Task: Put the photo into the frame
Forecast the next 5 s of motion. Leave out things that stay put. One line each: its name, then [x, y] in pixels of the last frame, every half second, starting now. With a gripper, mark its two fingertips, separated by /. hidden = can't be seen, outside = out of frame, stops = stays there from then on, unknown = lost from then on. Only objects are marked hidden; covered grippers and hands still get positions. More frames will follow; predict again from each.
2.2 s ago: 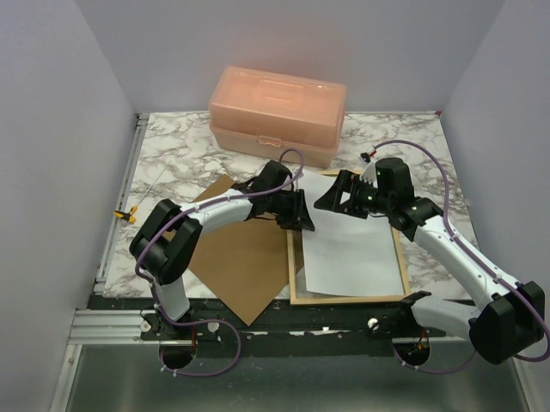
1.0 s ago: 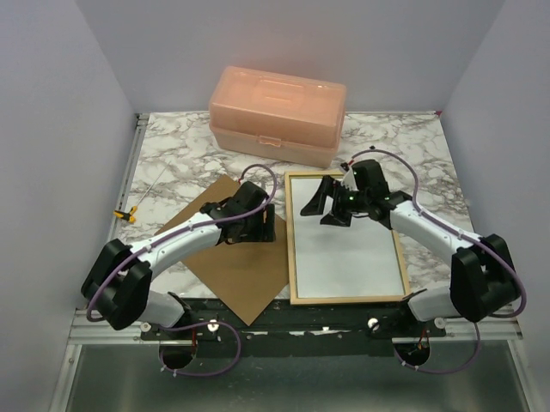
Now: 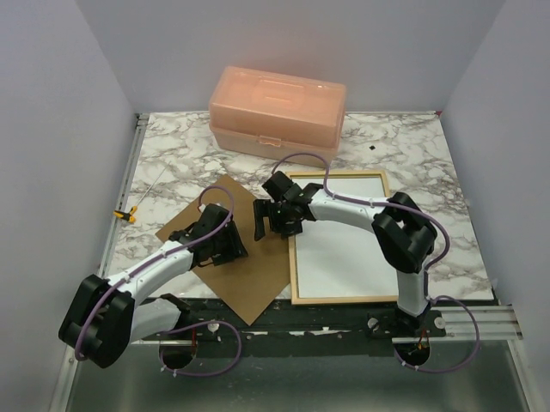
white photo sheet: [344, 234] [355, 234] [376, 234] [394, 233] stops
wooden picture frame: [344, 234] [355, 234] [376, 234] [394, 233] stops
brown backing board: [235, 245] [247, 241] [257, 239] [266, 238] [265, 238] [262, 241] [261, 240] [269, 241] [294, 245] [313, 250] [315, 251]
robot's left gripper: [234, 257]/[246, 253] [240, 255]/[250, 251] [242, 254]/[250, 251] [242, 253]/[250, 251] [229, 261]/[251, 253] [217, 274]/[240, 263] [225, 272]/[246, 260] [227, 271]/[247, 260] [250, 277]/[270, 270] [263, 262]/[285, 256] [245, 248]/[272, 242]
robot's right gripper: [258, 237]/[283, 235] [269, 235]/[296, 233] [295, 233]/[323, 230] [310, 233]/[338, 230] [305, 236]/[332, 234] [299, 245]/[325, 243] [295, 235]/[321, 235] [300, 236]/[325, 237] [328, 246]/[354, 250] [344, 273]/[371, 279] [345, 279]/[371, 290]

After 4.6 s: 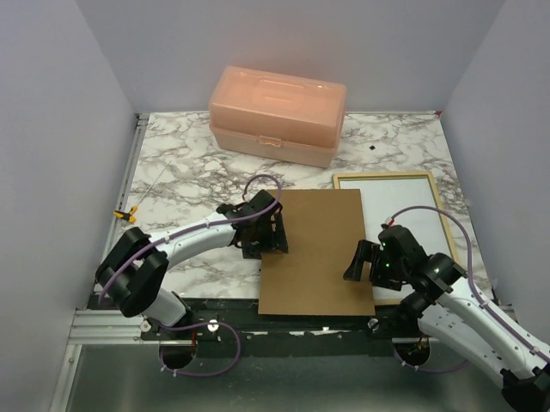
brown backing board: [315, 250] [315, 251] [311, 249] [300, 242] [293, 239] [289, 239] [289, 239] [287, 238] [287, 236] [292, 231] [308, 222]
robot's left gripper: [264, 257]/[287, 251] [243, 246]/[269, 240] [250, 262]/[271, 257] [260, 267]/[278, 261] [259, 271]/[276, 265] [239, 252]/[262, 244] [226, 226]/[249, 221] [231, 240]/[253, 235] [232, 256]/[253, 250] [248, 259]/[268, 254] [263, 255]/[282, 251]
robot's right gripper: [345, 275]/[372, 283] [345, 281]/[371, 292] [340, 276]/[363, 288] [343, 275]/[354, 281] [345, 254]/[347, 255] [329, 255]/[351, 266] [319, 255]/[343, 264] [312, 253]/[336, 260] [310, 250]/[330, 258] [319, 243]/[325, 246] [329, 233]/[330, 234]

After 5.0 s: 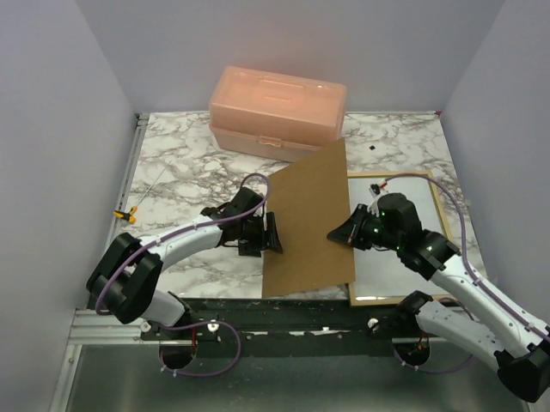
brown backing board: [308, 221] [316, 191] [331, 193] [337, 194] [325, 196] [295, 206] [299, 213] [304, 211] [271, 193] [257, 183] [262, 183]
robot's left gripper: [263, 255]/[282, 251] [255, 240]/[275, 237] [257, 230]/[278, 227] [265, 221]/[287, 218] [279, 199]/[303, 193] [283, 201]/[302, 192] [275, 206]/[289, 201] [280, 207]/[280, 207] [248, 199]/[248, 199] [230, 195]/[230, 195] [231, 195]/[231, 195]
robot's right gripper: [329, 234]/[330, 234] [334, 204]/[336, 204] [354, 205]/[355, 205] [342, 201]/[357, 199] [316, 194]/[337, 192] [305, 202]/[321, 200] [312, 202]/[330, 203] [310, 203]/[329, 206] [324, 218]/[346, 223] [337, 246]/[352, 249] [342, 243]/[360, 246]

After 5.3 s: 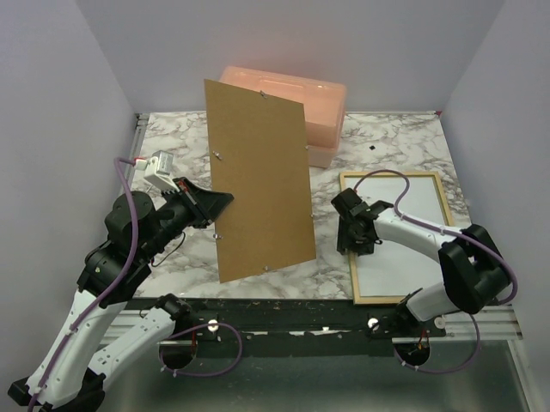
white photo sheet: [403, 234] [384, 235] [347, 231] [333, 230] [328, 229] [328, 229] [326, 229] [320, 229] [314, 229] stops
wooden picture frame: [403, 234] [384, 235] [347, 231] [333, 230] [328, 229] [328, 229] [326, 229] [320, 229] [314, 229] stops
brown backing board: [262, 183] [262, 184] [242, 186] [231, 191] [228, 197] [232, 201] [240, 202] [252, 205] [264, 209] [273, 203] [282, 194]
robot's left gripper: [232, 194]/[232, 194] [232, 195]/[232, 195] [217, 198]/[217, 198] [202, 200]/[202, 200] [202, 198]/[202, 198] [206, 198]/[206, 198] [208, 197]/[208, 197] [209, 196]/[209, 196] [230, 200]/[230, 200] [236, 199]/[236, 199] [236, 193]/[236, 193]
robot's right gripper: [342, 252]/[358, 253] [328, 252]/[332, 252] [289, 251]/[293, 251] [273, 247]/[278, 247] [289, 232]/[311, 235] [362, 209]/[387, 221] [360, 223]/[383, 234] [345, 225]/[367, 233] [336, 206]/[355, 215] [327, 206]/[332, 217] [336, 196]/[332, 199]

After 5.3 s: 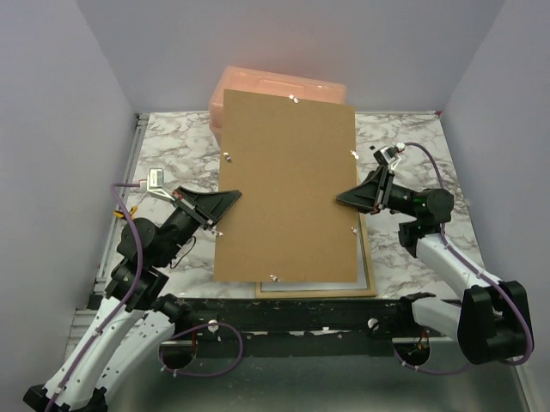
brown backing board: [288, 189] [290, 195] [290, 208] [290, 206] [289, 202] [289, 199] [290, 199] [290, 201] stops
robot's left gripper: [238, 190]/[238, 190] [232, 200]/[244, 190] [210, 199]/[232, 190] [199, 215]/[226, 207] [195, 235]/[203, 233] [214, 240]/[217, 239] [221, 229]/[222, 229] [220, 216]/[221, 216] [211, 211]/[212, 211] [237, 240]/[237, 240] [260, 279]/[260, 279]
robot's right gripper: [337, 197]/[334, 198] [333, 203]/[333, 203] [331, 211]/[331, 211] [331, 210]/[331, 210] [331, 204]/[331, 204] stops

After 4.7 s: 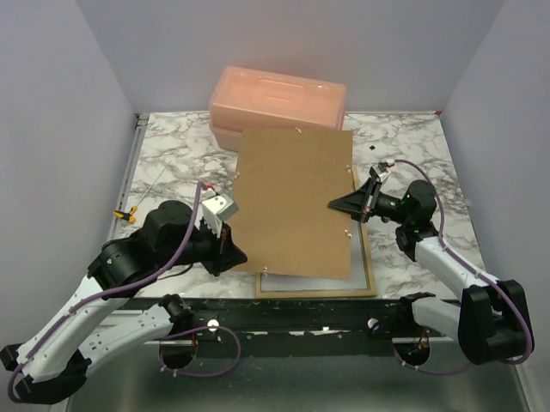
white photo sheet: [313, 229] [313, 229] [313, 229] [313, 229] [313, 229] [313, 229] [313, 229] [313, 229] [304, 233] [297, 236] [297, 236]
wooden picture frame: [313, 229] [313, 229] [313, 229] [313, 229] [313, 229] [313, 229] [313, 229] [313, 229] [304, 233] [297, 236] [297, 236]
brown backing board: [293, 201] [294, 202] [294, 203] [294, 208] [299, 213] [306, 216] [313, 215] stops
robot's left gripper: [248, 258]/[248, 258] [265, 281]/[265, 281] [289, 278]/[289, 278] [311, 254]/[311, 254] [249, 207]/[255, 207] [224, 234]/[230, 233] [242, 241]/[257, 238] [257, 243]/[262, 242] [246, 246]/[249, 245] [234, 245]/[251, 244] [229, 248]/[246, 246]
robot's right gripper: [330, 204]/[330, 204] [329, 205]/[329, 205] [329, 205]/[329, 205] [329, 210]/[330, 211] [331, 218]/[331, 218] [342, 217]/[342, 217] [350, 216]/[350, 216] stops

